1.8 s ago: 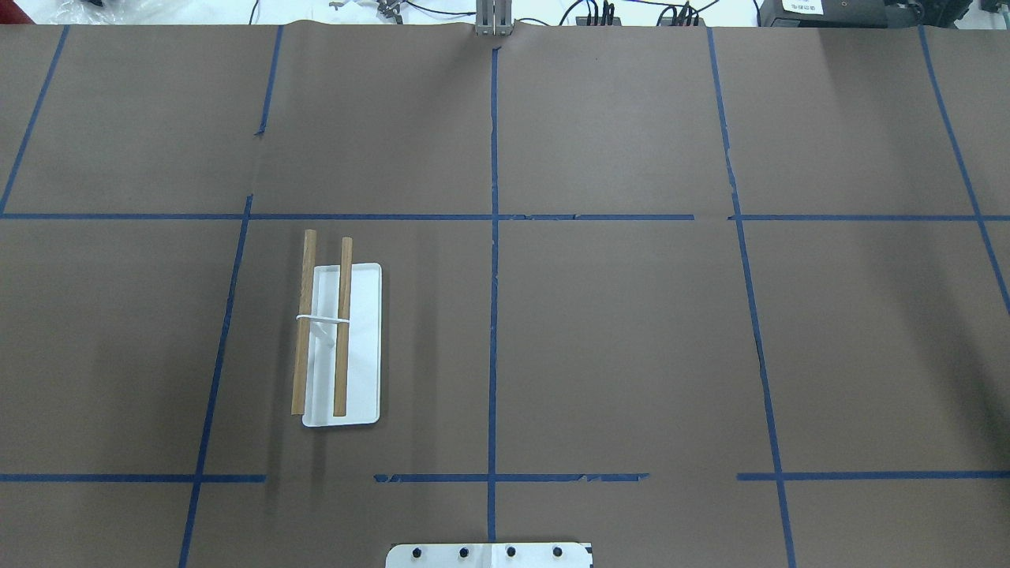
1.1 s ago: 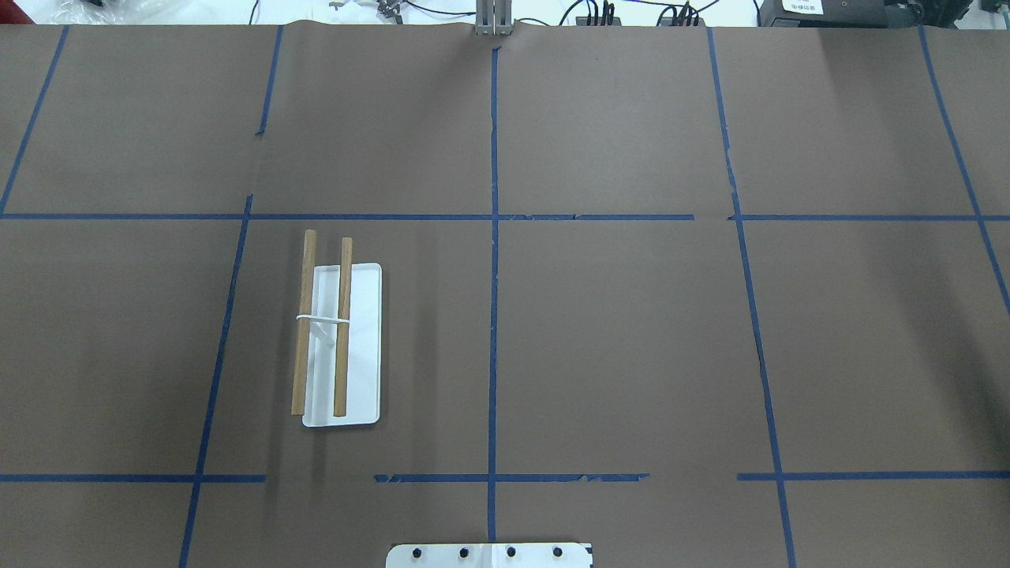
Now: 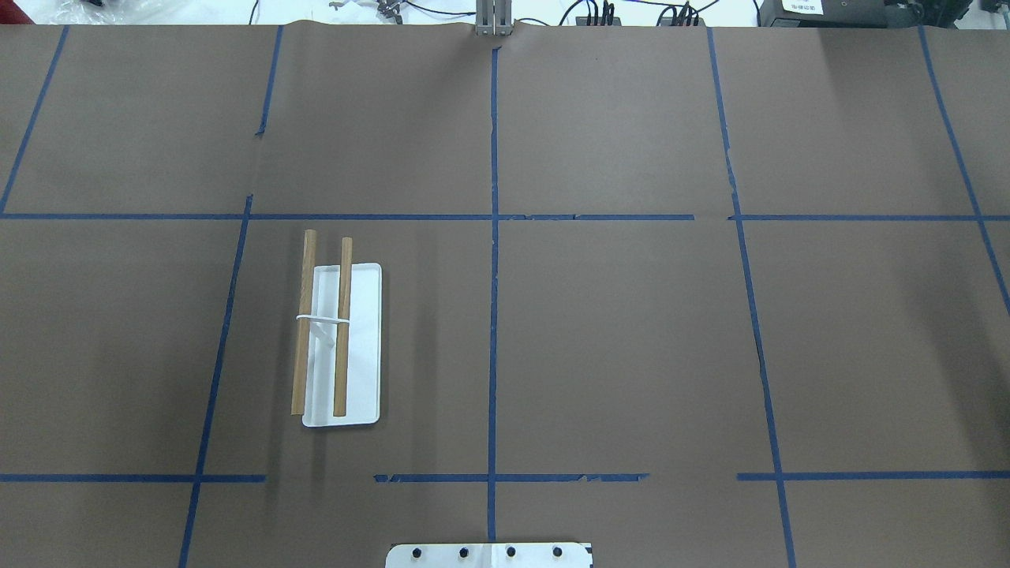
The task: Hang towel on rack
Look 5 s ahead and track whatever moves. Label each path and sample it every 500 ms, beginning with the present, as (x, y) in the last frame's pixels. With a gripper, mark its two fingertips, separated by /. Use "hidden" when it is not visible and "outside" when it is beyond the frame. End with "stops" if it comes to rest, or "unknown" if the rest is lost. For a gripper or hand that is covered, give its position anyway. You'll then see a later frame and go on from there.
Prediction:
purple towel: hidden hidden hidden hidden hidden hidden hidden hidden (945, 290) (843, 228) (704, 217)
robot's left gripper: outside outside outside outside outside outside outside outside outside (52, 162)/(100, 153) (192, 165)/(243, 137)
robot's right gripper: outside outside outside outside outside outside outside outside outside (933, 164)/(933, 165) (758, 145)/(758, 146)

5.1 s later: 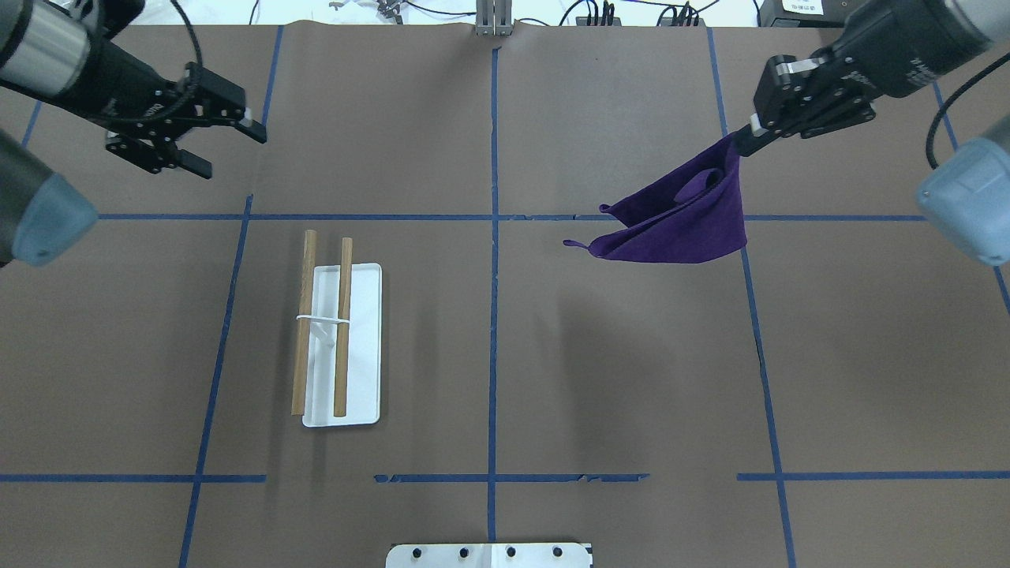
purple towel: (685, 218) (607, 226) (583, 234) (564, 235) (575, 237) (570, 238) (574, 248) (517, 298) (480, 309) (396, 310) (328, 311)
robot's left gripper: (212, 171)/(264, 140) (356, 224)/(408, 178) (434, 238)/(481, 187) (472, 242)/(509, 187) (496, 248)/(527, 196) (505, 239)/(522, 213) (512, 226)/(513, 225) (515, 213)/(516, 212) (479, 227)/(480, 226) (336, 248)/(337, 247) (220, 284)/(221, 283)
robot's right gripper: (738, 147)/(739, 148) (649, 156)/(649, 156) (606, 162)/(607, 162) (592, 162)/(593, 162) (588, 162)/(589, 162) (597, 165)/(597, 165) (611, 171)/(612, 171) (666, 199)/(699, 200) (722, 196)/(782, 200) (760, 199)/(817, 200) (769, 193)/(825, 195)

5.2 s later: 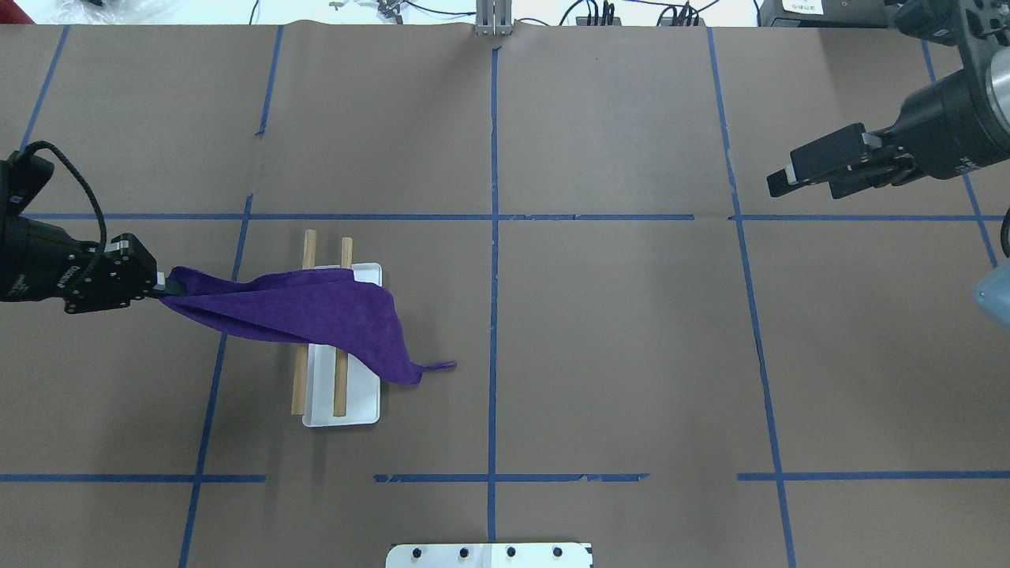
purple towel: (309, 312) (340, 319) stops
robot's left gripper: (185, 293)/(185, 292) (154, 295)/(165, 287) (125, 295)/(163, 267) (47, 241)/(89, 237) outside outside outside outside outside outside outside
robot's right gripper: (772, 189)/(829, 191) (780, 183)/(837, 187) (831, 190)/(889, 194) (972, 201)/outside outside outside outside outside stops

